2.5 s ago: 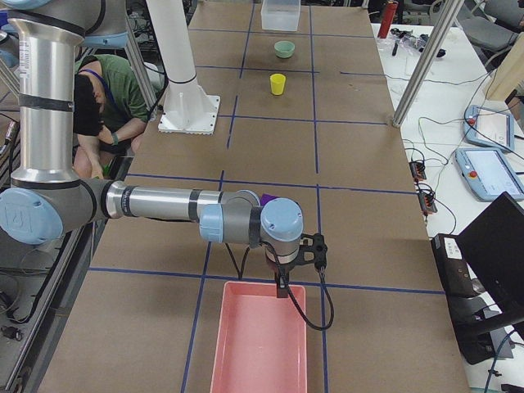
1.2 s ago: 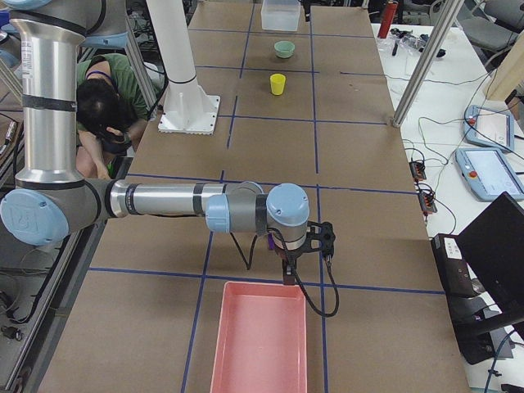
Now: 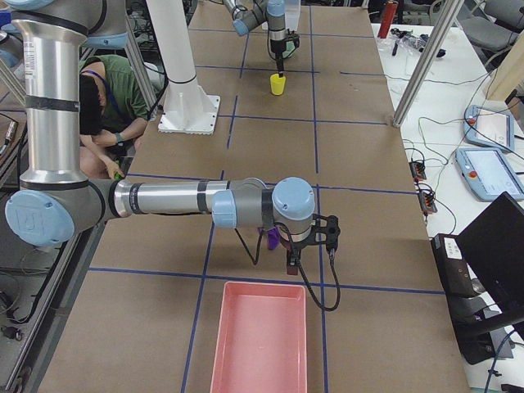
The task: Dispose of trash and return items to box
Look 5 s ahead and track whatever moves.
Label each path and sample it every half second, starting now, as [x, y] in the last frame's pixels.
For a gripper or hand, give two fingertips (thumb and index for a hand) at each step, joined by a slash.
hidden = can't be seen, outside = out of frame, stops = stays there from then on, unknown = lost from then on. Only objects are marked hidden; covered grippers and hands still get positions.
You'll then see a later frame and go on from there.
yellow cup: [278, 84] [278, 84] [278, 83] [280, 78] [290, 63] [301, 49] [310, 35] [312, 26] [315, 17] [319, 8] [318, 1]
human hand on the right: [97, 131]/[91, 138] [104, 125]/[98, 130] [107, 126]/[100, 130] [107, 129]/[98, 133] outside outside outside outside outside [103, 93]/[94, 93] [99, 88]/[88, 91]
robot's left gripper: [280, 72]/[281, 80] [276, 75]/[278, 84] [276, 81]/[276, 84] [279, 77]/[279, 77] [292, 61]/[292, 61] [305, 43]/[305, 44] [309, 33]/[309, 33] [313, 21]/[313, 21] [314, 17]/[314, 17] [321, 3]/[321, 3] outside
robot's right gripper: [297, 238]/[294, 268] [299, 233]/[296, 263] [300, 224]/[298, 253] [299, 215]/[296, 241] [293, 201]/[289, 224] [277, 197]/[274, 217] [262, 200]/[260, 219] [256, 206]/[254, 222] [260, 214]/[260, 217] [270, 204]/[270, 205] [278, 176]/[278, 177]

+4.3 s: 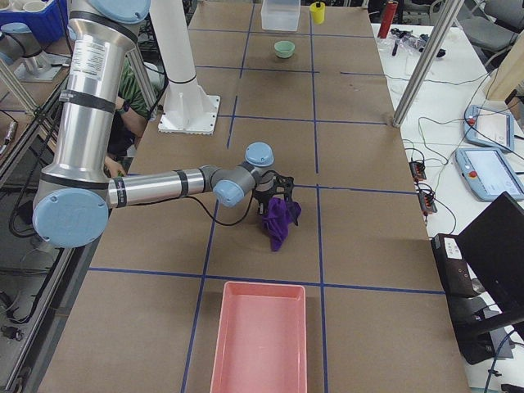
yellow cup: [318, 12] [320, 2] [313, 0] [306, 0] hidden hidden hidden [283, 16] [286, 14] [288, 13] [290, 13]
purple cloth: [279, 221] [281, 217] [281, 213] [283, 217] [289, 243] [285, 263] [282, 282] [278, 302] [270, 318] [266, 337] [266, 356]
human hand on the right: [105, 95]/[97, 95] [100, 89]/[89, 91] [97, 88]/[86, 92] stops
robot's left gripper: [318, 10]/[318, 11] outside outside outside outside [287, 2]/[287, 2] [284, 8]/[284, 8] [285, 9]/[285, 10] [292, 2]/[289, 8] outside/[299, 3] outside
robot's right gripper: [266, 212]/[266, 212] [276, 187]/[276, 187] [281, 174]/[280, 175] [288, 195]/[288, 195] [297, 225]/[297, 226] [297, 243]/[297, 243] [291, 261]/[291, 262] [286, 275]/[286, 276] [279, 297]/[279, 297] [275, 346]/[275, 346] [270, 349]/[270, 358]

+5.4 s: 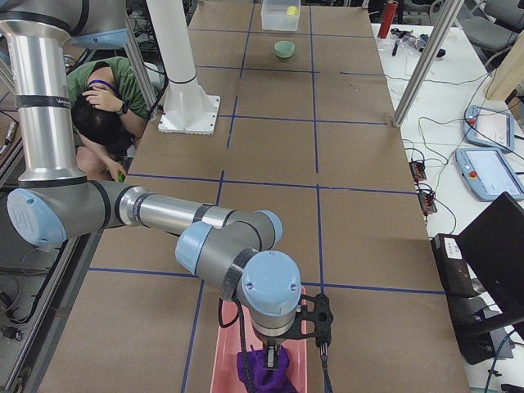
green bowl: [284, 49] [284, 49] [284, 49] [284, 49] [284, 48] [283, 47] [285, 42] [289, 34] [300, 9] [297, 2] [287, 4]
human hand on the right: [95, 88]/[83, 93] [95, 88]/[82, 93] [94, 88]/[82, 93] [94, 88]/[82, 93] [93, 106]/[84, 113] [92, 125]/[86, 134] [92, 138]/[87, 147] [92, 142]/[88, 150] [91, 140]/[86, 149] [92, 145]/[87, 153] [94, 153]/[90, 160]
robot's left gripper: outside/[307, 5] [302, 21]/[301, 27] [289, 36]/[288, 42] [285, 40]/[284, 46] [284, 45]/[283, 50] [283, 49]/[283, 49] [285, 40]/[285, 40] [296, 24]/[296, 24] outside outside outside
robot's right gripper: [278, 318]/[276, 349] [288, 285]/[287, 324] [290, 253]/[288, 288] [294, 229]/[294, 260] [294, 221]/[296, 250] [295, 217]/[299, 245] [293, 218]/[297, 246] [291, 218]/[294, 246] [288, 219]/[292, 246] stops

